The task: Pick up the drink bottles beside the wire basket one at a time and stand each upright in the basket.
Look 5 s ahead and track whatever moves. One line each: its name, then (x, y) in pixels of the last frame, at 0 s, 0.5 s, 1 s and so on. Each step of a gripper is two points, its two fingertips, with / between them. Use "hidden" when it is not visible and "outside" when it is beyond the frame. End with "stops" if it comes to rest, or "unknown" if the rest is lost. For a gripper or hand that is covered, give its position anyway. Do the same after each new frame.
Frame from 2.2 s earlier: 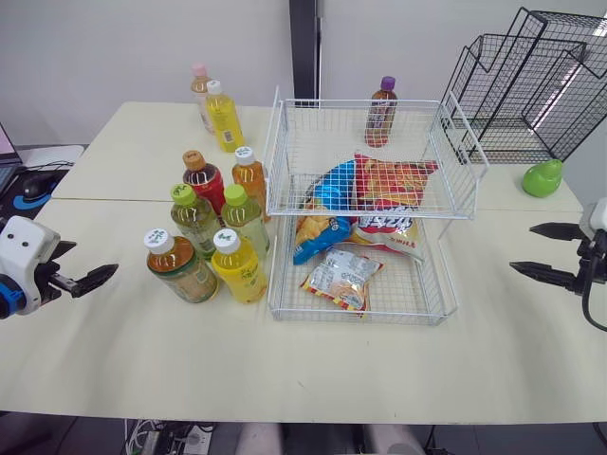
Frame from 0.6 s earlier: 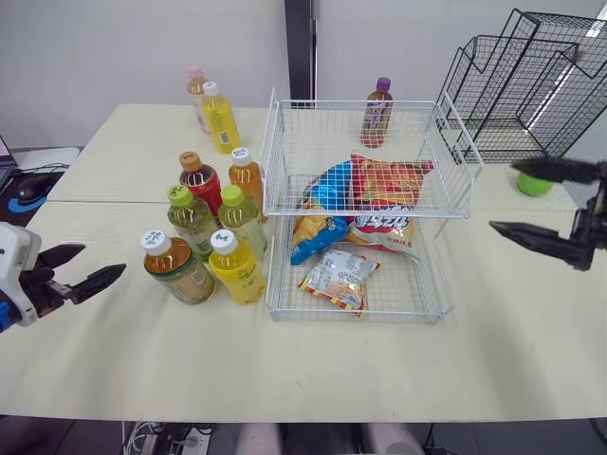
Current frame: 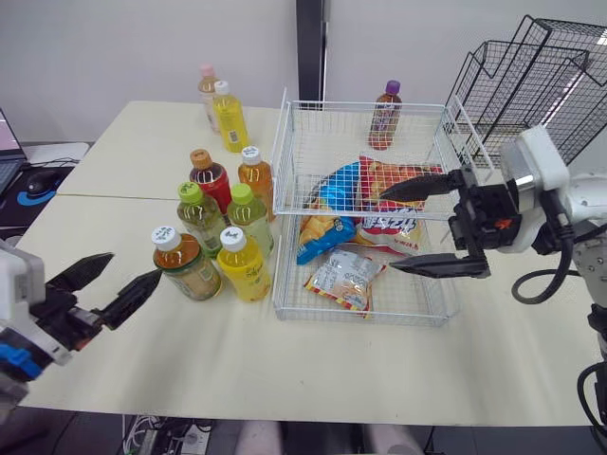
amber tea bottle with green label and white cap: (184, 265) (184, 265) (184, 265) (179, 253) (250, 167) (340, 63) (395, 73) (441, 111) (431, 109) stops
left gripper: (114, 254)/(161, 270) (138, 218)/(191, 229) (164, 216)/(202, 223) (168, 204)/(191, 215) outside outside outside (477, 47)/(497, 69) (384, 51)/(409, 86) (242, 90)/(265, 124) (173, 147)/(206, 172)
right gripper: (379, 196)/(389, 264) (379, 200)/(391, 267) (382, 200)/(392, 267) (394, 186)/(400, 254) (438, 176)/(426, 239) (489, 167)/(456, 225) (511, 167)/(465, 220) (525, 170)/(469, 218) (518, 152)/(466, 202) (472, 151)/(437, 210) (415, 177)/(398, 244)

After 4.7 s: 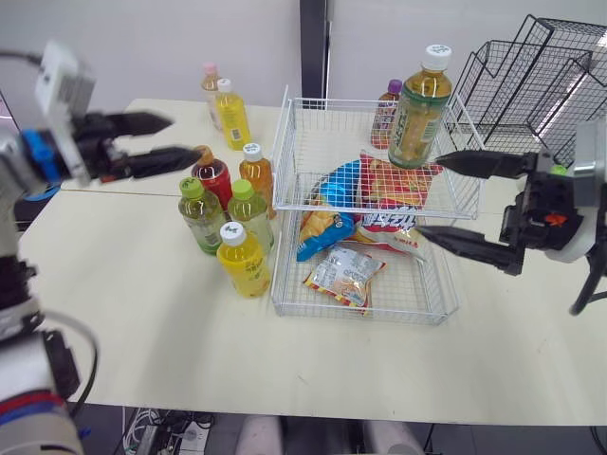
green tea bottle with green cap: (202, 220) (202, 220) (202, 220) (208, 216) (207, 212) (251, 86) (298, 27) (347, 72) (386, 108) stops
left gripper: (173, 121)/(202, 155) (173, 163)/(209, 183) (178, 171)/(220, 183) (190, 171)/(219, 178) (194, 169)/(212, 176) outside outside outside (385, 44)/(405, 61) (285, 56)/(314, 77) (184, 68)/(222, 92)
right gripper: (435, 160)/(415, 228) (402, 189)/(386, 255) (389, 201)/(375, 266) (384, 209)/(371, 276) (396, 206)/(381, 274) (446, 209)/(416, 280) (479, 206)/(438, 276) (489, 193)/(441, 257) (495, 180)/(443, 240) (487, 170)/(440, 230) (479, 160)/(437, 219)

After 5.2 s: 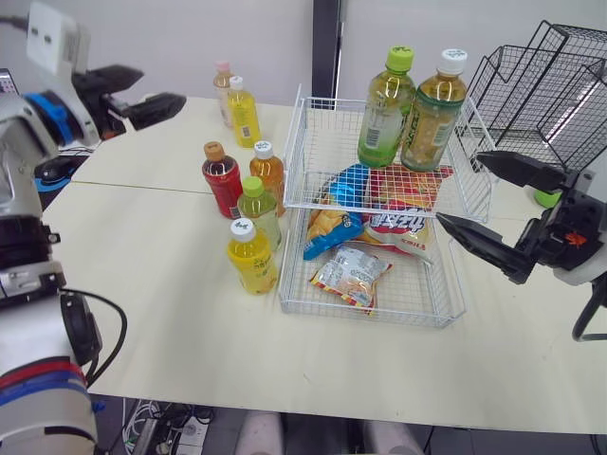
red bottle with orange cap: (215, 185) (215, 185) (215, 185) (215, 185) (212, 179) (205, 164) (197, 150) (226, 131) (280, 109) (333, 86) (335, 92)
left gripper: (144, 73)/(186, 99) (156, 101)/(197, 121) (167, 130)/(207, 144) (176, 138)/(215, 149) (181, 129)/(217, 140) (182, 114)/(211, 127) (183, 100)/(204, 113) (219, 77)/(237, 91) (279, 49)/(297, 63) (340, 21)/(356, 35) (275, 47)/(298, 69)
right gripper: (475, 155)/(435, 214) (432, 161)/(397, 218) (390, 167)/(358, 222) (375, 181)/(344, 235) (382, 190)/(349, 244) (392, 183)/(357, 239) (403, 176)/(365, 234) (411, 170)/(371, 227) (419, 164)/(376, 219) (427, 158)/(380, 210) (411, 174)/(370, 228)

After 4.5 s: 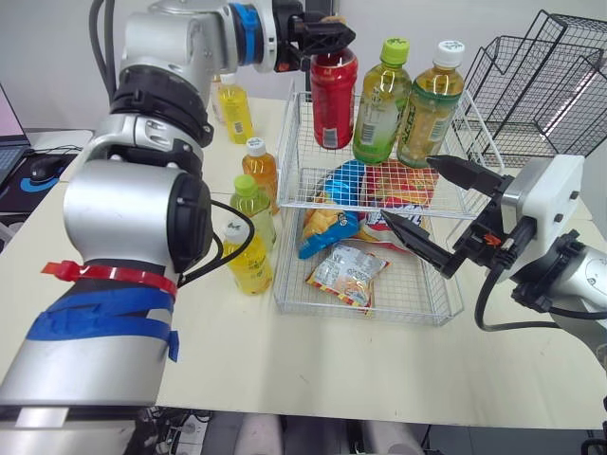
red bottle with orange cap: (333, 86) (335, 92) (337, 98) (339, 102) stops
yellow bottle with white cap: (248, 261) (248, 261) (248, 261) (248, 261) (248, 261) (248, 261) (247, 247) (247, 182) (246, 116) (391, 104) (411, 144)
left gripper: (340, 21)/(356, 35) (275, 47)/(298, 69) (210, 74)/(240, 102) (163, 103)/(198, 135) (189, 143)/(222, 167) (215, 182)/(246, 198) (236, 197)/(265, 208) (240, 114)/(264, 131) (245, 30)/(264, 53) (418, 23)/(433, 43) (439, 78)/(452, 109)
right gripper: (427, 158)/(380, 210) (411, 174)/(370, 228) (394, 190)/(360, 245) (378, 206)/(350, 263) (361, 222)/(340, 284) (344, 238)/(331, 305) (334, 247)/(325, 317) (347, 233)/(332, 296) (360, 219)/(340, 274) (499, 179)/(469, 245) (506, 182)/(469, 246)

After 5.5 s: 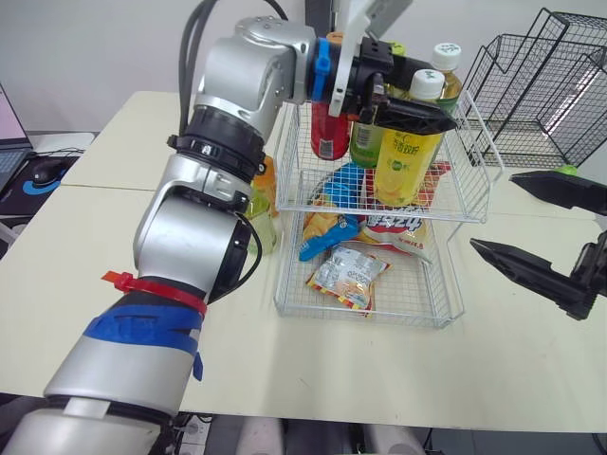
pale green bottle with green cap: (256, 217) (256, 217) (256, 217) (256, 217) (256, 217) (258, 218) (262, 183) (266, 94) (302, 66) (357, 113) (370, 134)
left gripper: (439, 69)/(457, 124) (377, 46)/(384, 99) (257, 49)/(283, 91) (220, 140)/(258, 161) (230, 174)/(273, 185) (238, 177)/(272, 184) (248, 179)/(267, 185) outside outside (376, 34)/(395, 56) (391, 61)/(409, 82)
right gripper: (509, 178)/(469, 240) (504, 170)/(463, 232) (432, 189)/(402, 258) (397, 215)/(375, 283) (392, 220)/(370, 288) (392, 217)/(371, 285) (401, 213)/(378, 280) (418, 206)/(394, 274) (436, 200)/(408, 266) (448, 195)/(415, 258) (452, 191)/(417, 252)

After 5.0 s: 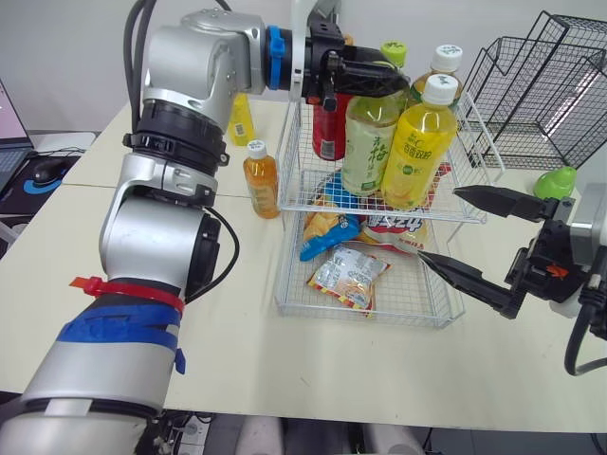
orange bottle with white cap: (265, 181) (265, 181) (265, 181) (265, 181) (265, 181) (265, 181) (265, 181) (264, 182) (263, 185) (246, 147) (208, 47)
left gripper: (391, 61)/(409, 82) (307, 58)/(332, 84) (223, 55)/(255, 85) (190, 105)/(223, 130) (216, 132)/(250, 152) (225, 136)/(260, 155) (242, 144)/(276, 161) (254, 136)/(288, 145) (258, 142)/(280, 150) (261, 145)/(276, 153) outside
right gripper: (452, 191)/(417, 252) (461, 177)/(424, 240) (471, 164)/(430, 227) (457, 172)/(423, 244) (423, 207)/(389, 274) (402, 226)/(366, 283) (400, 228)/(364, 284) (399, 222)/(361, 278) (405, 215)/(366, 270) (413, 209)/(374, 265) (425, 204)/(386, 265)

